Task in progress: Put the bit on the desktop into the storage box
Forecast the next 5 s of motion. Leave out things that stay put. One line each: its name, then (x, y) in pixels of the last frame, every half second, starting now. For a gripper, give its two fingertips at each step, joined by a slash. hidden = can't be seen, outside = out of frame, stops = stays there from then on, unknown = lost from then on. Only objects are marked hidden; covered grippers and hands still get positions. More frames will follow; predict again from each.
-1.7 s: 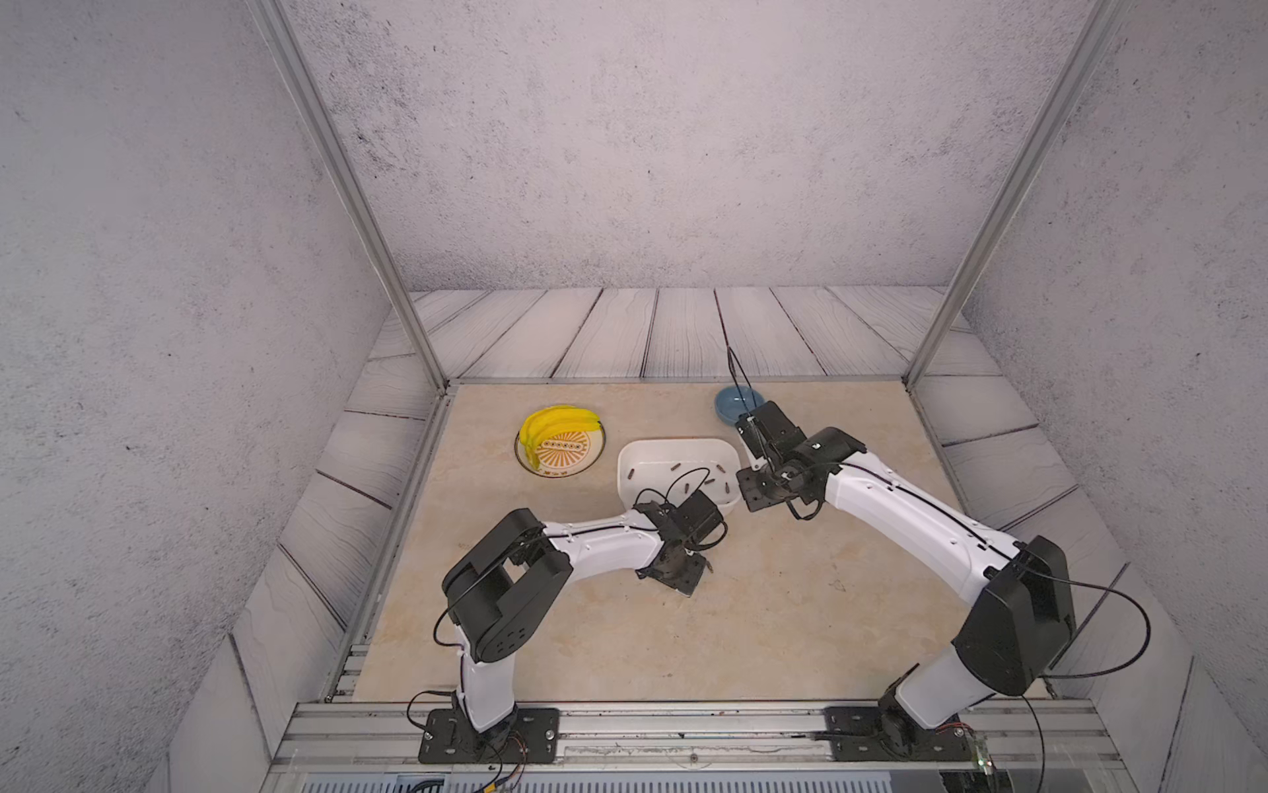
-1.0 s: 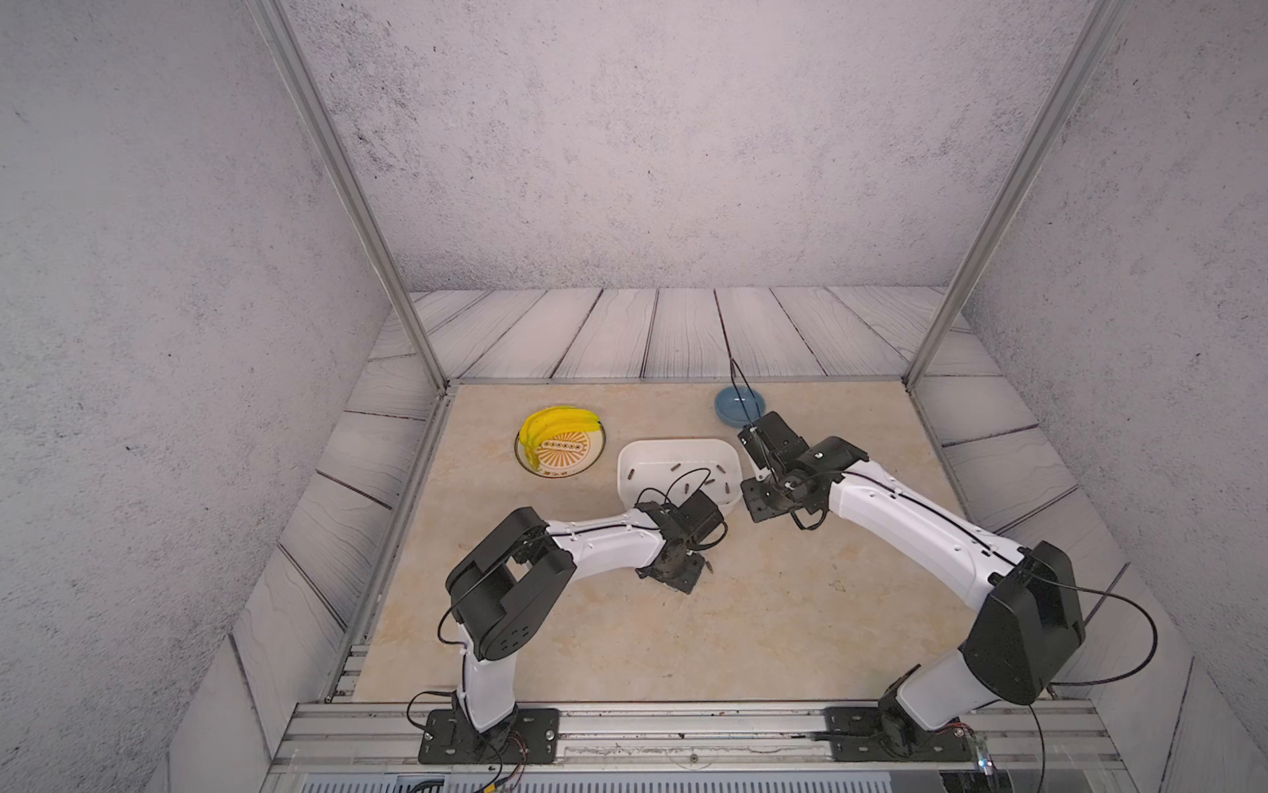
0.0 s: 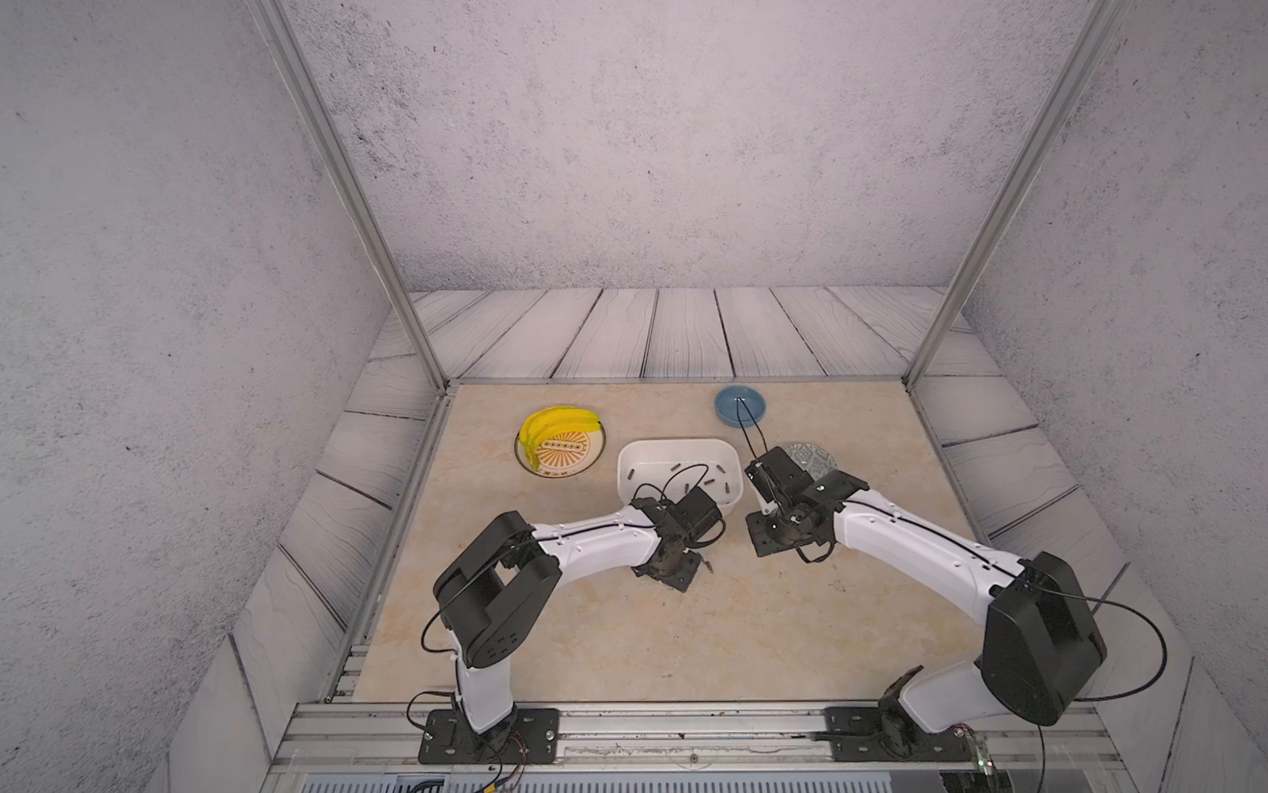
robot's left gripper: (667, 571)/(672, 574) (595, 557)/(621, 563) (569, 577)/(601, 580) stops
robot's right gripper: (754, 540)/(777, 534) (708, 565)/(732, 553) (672, 580)/(694, 561) (669, 587)/(689, 568) (665, 583)/(683, 566) stops

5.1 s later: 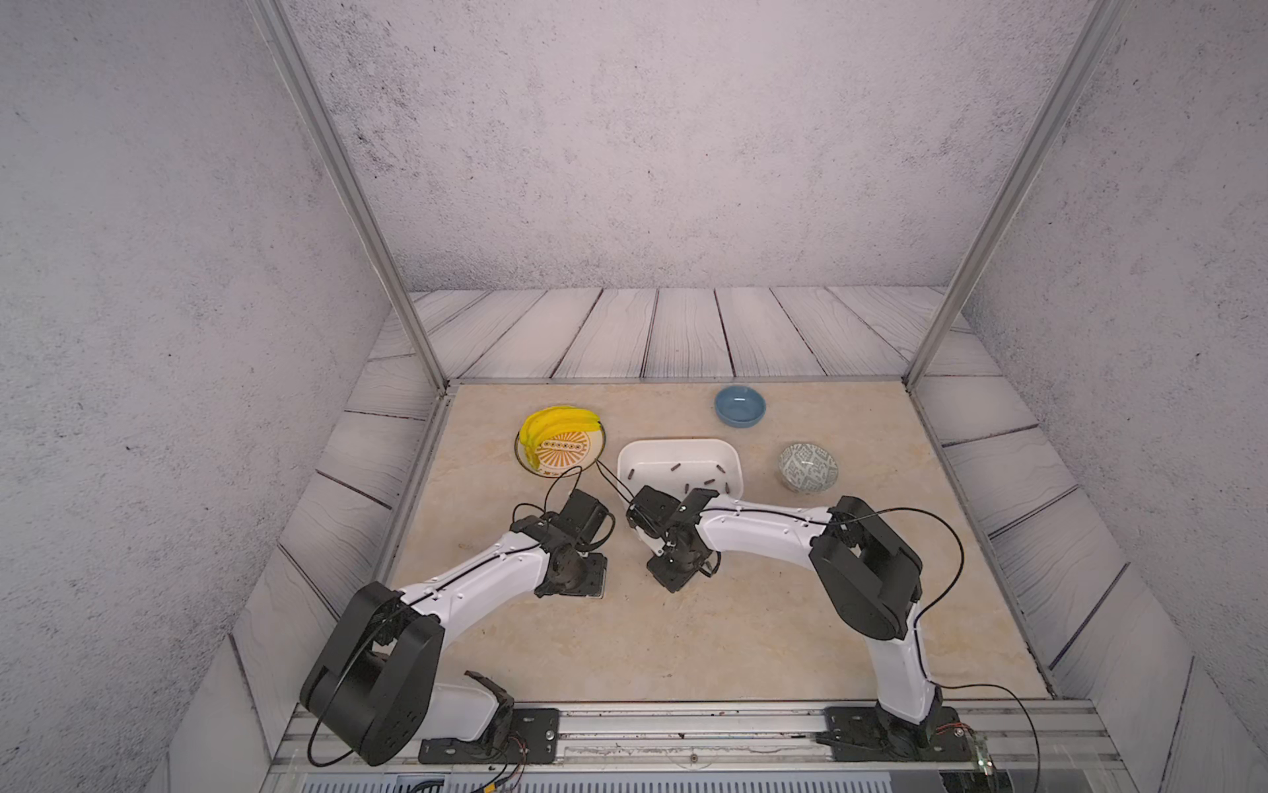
robot's left gripper: (566, 584)/(598, 585) (566, 584)/(598, 585) (566, 585)/(598, 586) (567, 585)/(599, 586) (589, 566)/(619, 569) (631, 546)/(659, 552) (637, 546)/(665, 557) (643, 543)/(667, 559) stops
robot's right gripper: (670, 580)/(676, 574) (672, 578)/(674, 576) (676, 534)/(677, 533) (696, 476)/(697, 475) (696, 497)/(713, 485) (733, 505)/(758, 492) (747, 524)/(772, 512) stops

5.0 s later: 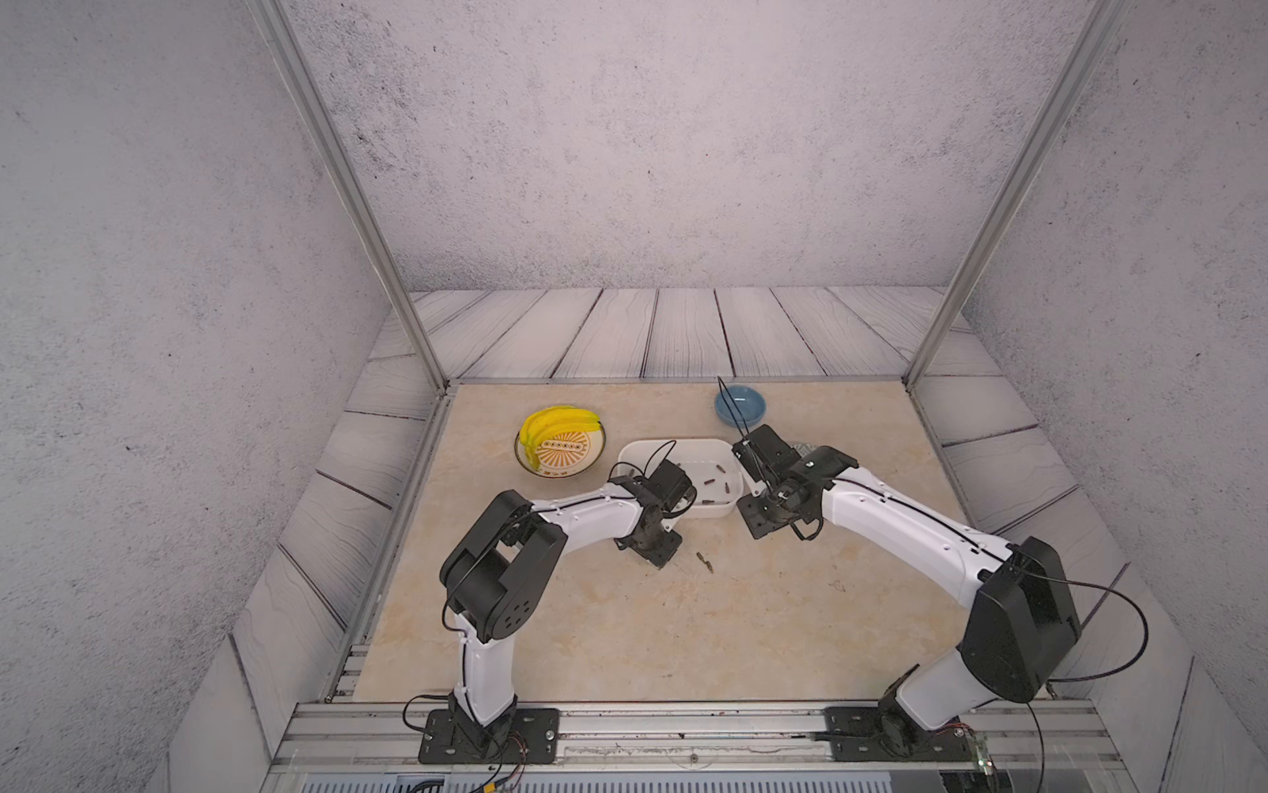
robot's left gripper: (650, 547)/(666, 560) (649, 548)/(669, 563) (651, 552)/(664, 561) (653, 553)/(662, 560) (635, 555)/(655, 568) (610, 528)/(640, 541) (579, 565)/(614, 574) (568, 580)/(604, 589) stops
robot's right gripper: (750, 520)/(775, 509) (750, 521)/(775, 509) (749, 518)/(774, 507) (749, 518)/(774, 507) (750, 519)/(775, 507) (727, 560)/(750, 546) (706, 582)/(724, 568) (705, 565)/(720, 555) (708, 565)/(721, 556) (703, 567)/(717, 558) (702, 573)/(715, 564)

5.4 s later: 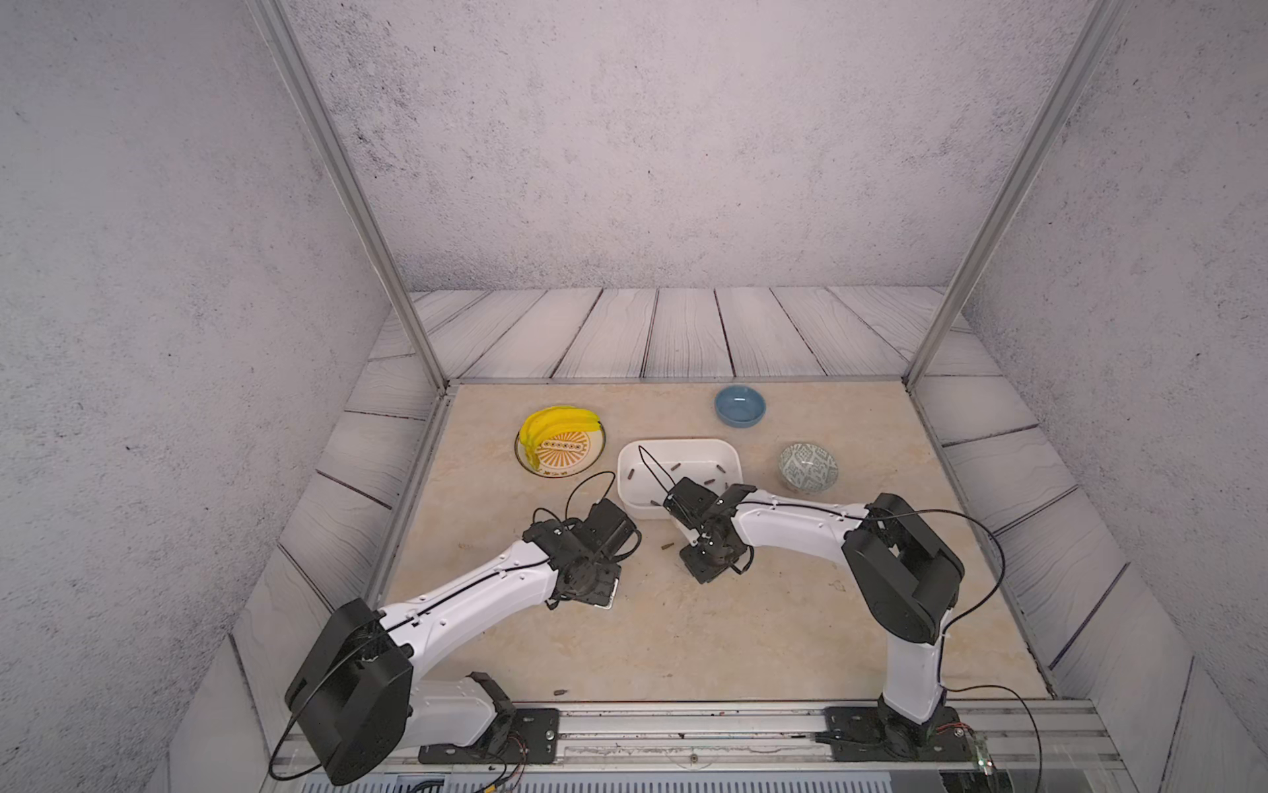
robot's left gripper: (568, 580)/(604, 589) (568, 580)/(604, 589) (567, 581)/(603, 589) (563, 592)/(599, 598) (551, 648)/(587, 648) (534, 680)/(578, 672) (538, 692)/(580, 683) (540, 693)/(578, 686) (544, 695)/(581, 689) (550, 697)/(578, 693) (554, 696)/(575, 693)
robot's right gripper: (702, 571)/(712, 564) (705, 568)/(707, 568) (710, 558)/(711, 557) (701, 454)/(701, 454) (697, 480)/(715, 471) (700, 480)/(719, 471) stops

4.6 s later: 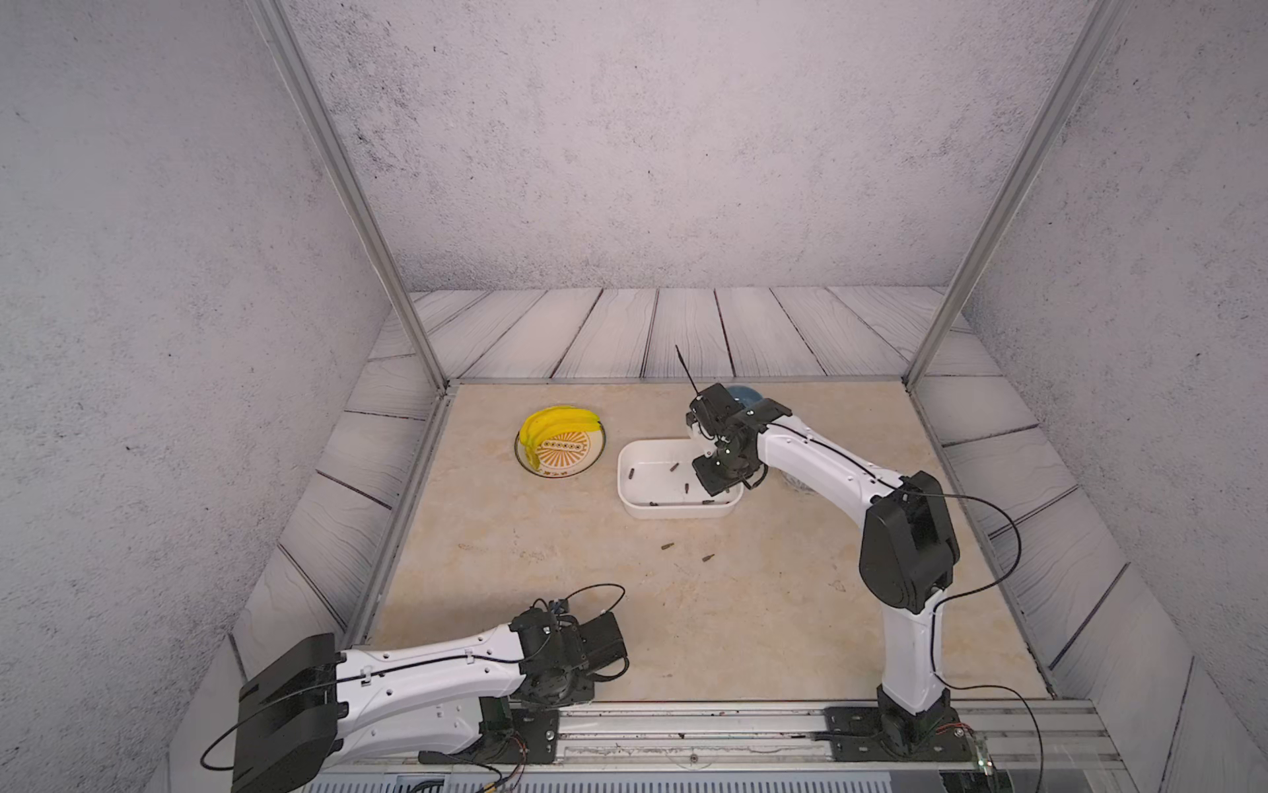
robot's left gripper: (552, 696)/(578, 693) (554, 696)/(573, 694) (556, 695)/(572, 693) (562, 640)/(579, 638) (637, 483)/(651, 485) (642, 491)/(671, 496) (599, 451)/(636, 454) (566, 524)/(606, 527) (562, 535)/(602, 537) stops
robot's right gripper: (705, 486)/(722, 478) (706, 487)/(723, 479) (707, 488)/(723, 480) (711, 487)/(728, 479) (743, 483)/(762, 477) (755, 515)/(773, 511) (717, 544)/(736, 536) (701, 564)/(720, 554) stops

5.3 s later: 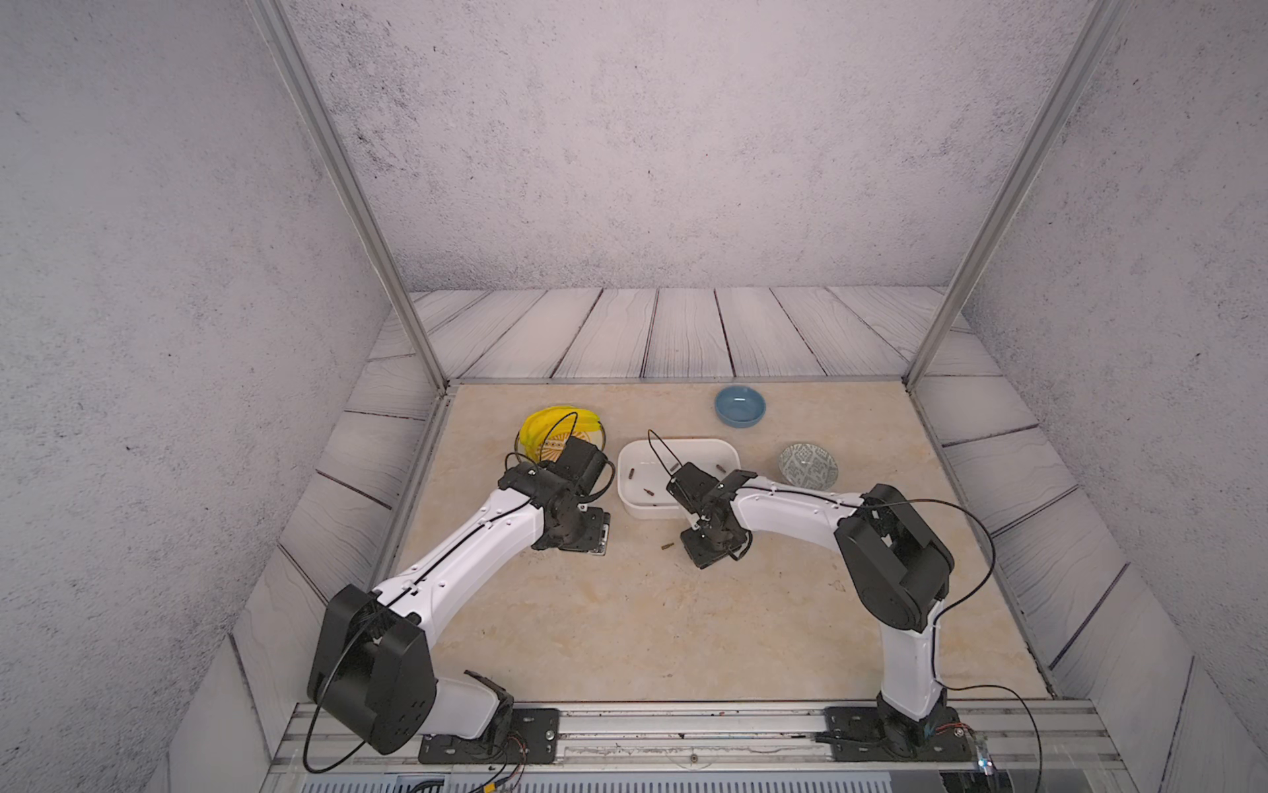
robot's left gripper: (558, 540)/(598, 542) (557, 541)/(598, 544) (557, 542)/(597, 544) (555, 542)/(596, 544) (555, 542)/(595, 545) (554, 546)/(595, 548) (553, 546)/(594, 548) (553, 548)/(593, 550) (552, 548)/(593, 551) (551, 557)/(592, 559) (562, 571)/(600, 572)
robot's right gripper: (698, 561)/(714, 552) (698, 561)/(715, 552) (704, 562)/(720, 554) (705, 561)/(717, 554) (708, 562)/(719, 556) (706, 554)/(718, 548) (705, 558)/(719, 553) (704, 560)/(717, 554) (705, 560)/(711, 558) (709, 561)/(711, 560) (696, 493)/(698, 492)

